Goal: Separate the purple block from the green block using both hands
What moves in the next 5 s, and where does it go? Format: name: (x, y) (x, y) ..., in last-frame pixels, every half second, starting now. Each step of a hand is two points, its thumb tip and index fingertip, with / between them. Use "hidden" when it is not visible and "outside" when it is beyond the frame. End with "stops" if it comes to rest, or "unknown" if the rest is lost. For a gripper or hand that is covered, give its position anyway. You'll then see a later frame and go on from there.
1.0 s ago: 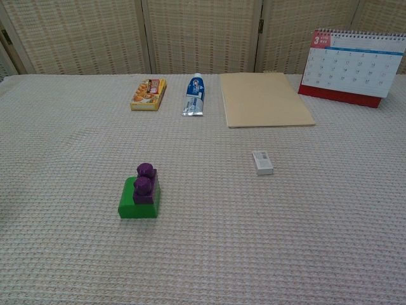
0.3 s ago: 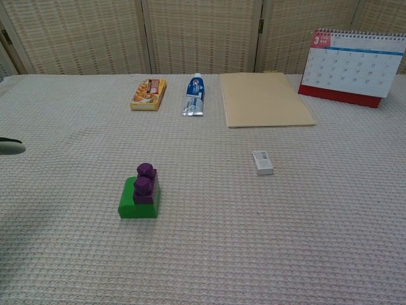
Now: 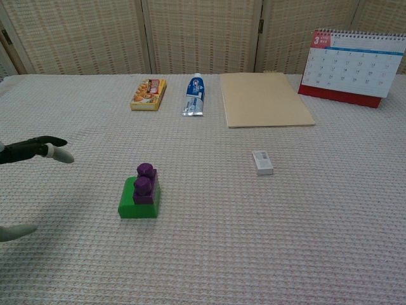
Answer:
purple block: (145, 184) (145, 184) (145, 184) (145, 184) (145, 181) (145, 177) (148, 152) (165, 144) (176, 134) (185, 126) (195, 131)
green block: (140, 198) (140, 198) (140, 198) (140, 198) (139, 194) (141, 191) (152, 170) (168, 162) (179, 155) (188, 150) (197, 156)
left robot hand: (37, 227)/(74, 161) (109, 215)/(132, 165) (138, 198)/(152, 147) (150, 199)/(158, 156) (142, 201)/(147, 165) (143, 198)/(146, 161) (149, 176)/(145, 134) (166, 170)/(161, 124) (178, 160)/(170, 116) (188, 151)/(178, 110) (199, 156)/(188, 114)
right robot hand: outside outside outside outside outside outside outside (265, 177)/(244, 137) (238, 169)/(223, 131) (209, 172)/(199, 133) (199, 170)/(198, 135)

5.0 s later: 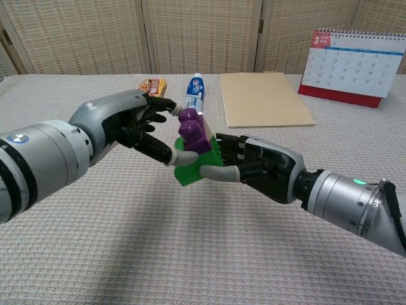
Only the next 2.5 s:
purple block: (195, 131) (195, 112) (163, 106) (136, 144) (133, 185) (141, 188)
green block: (197, 156) (205, 159) (232, 158) (286, 172) (314, 187) (301, 189)
left robot hand: (199, 156)/(188, 114) (200, 137)/(187, 95) (165, 131)/(156, 84) (134, 167)/(135, 126) (127, 199)/(139, 155) (134, 193)/(147, 137)
right robot hand: (199, 170)/(198, 135) (206, 174)/(207, 138) (235, 178)/(231, 133) (294, 194)/(273, 150) (343, 207)/(308, 159) (354, 207)/(311, 148)

